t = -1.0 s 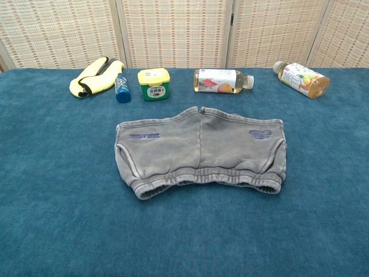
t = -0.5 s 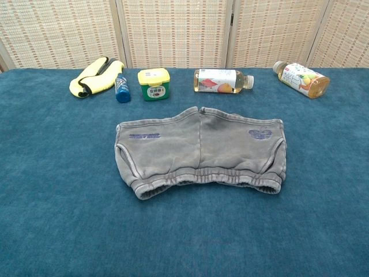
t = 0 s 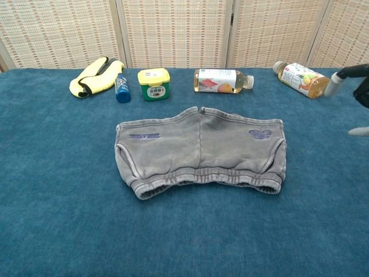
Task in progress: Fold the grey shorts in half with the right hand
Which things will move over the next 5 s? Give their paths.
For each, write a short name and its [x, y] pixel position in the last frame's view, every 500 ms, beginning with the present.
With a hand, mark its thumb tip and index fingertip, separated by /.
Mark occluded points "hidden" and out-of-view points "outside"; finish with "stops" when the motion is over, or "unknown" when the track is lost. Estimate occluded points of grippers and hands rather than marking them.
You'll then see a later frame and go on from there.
grey shorts: [201, 151] [201, 151] [201, 151] [200, 151] [219, 153] [266, 157] [258, 157] [238, 157] [227, 160] [221, 160] [219, 156]
right robot hand: [349, 133]/[327, 95] [305, 161]/[285, 137] [290, 161]/[273, 141] [283, 157]/[268, 145] [307, 153]/[292, 144] [357, 141]/[344, 132] [310, 129]/[293, 119] [250, 130]/[233, 122] [214, 147]/[197, 136] [203, 154]/[179, 132] [234, 134]/[198, 79]

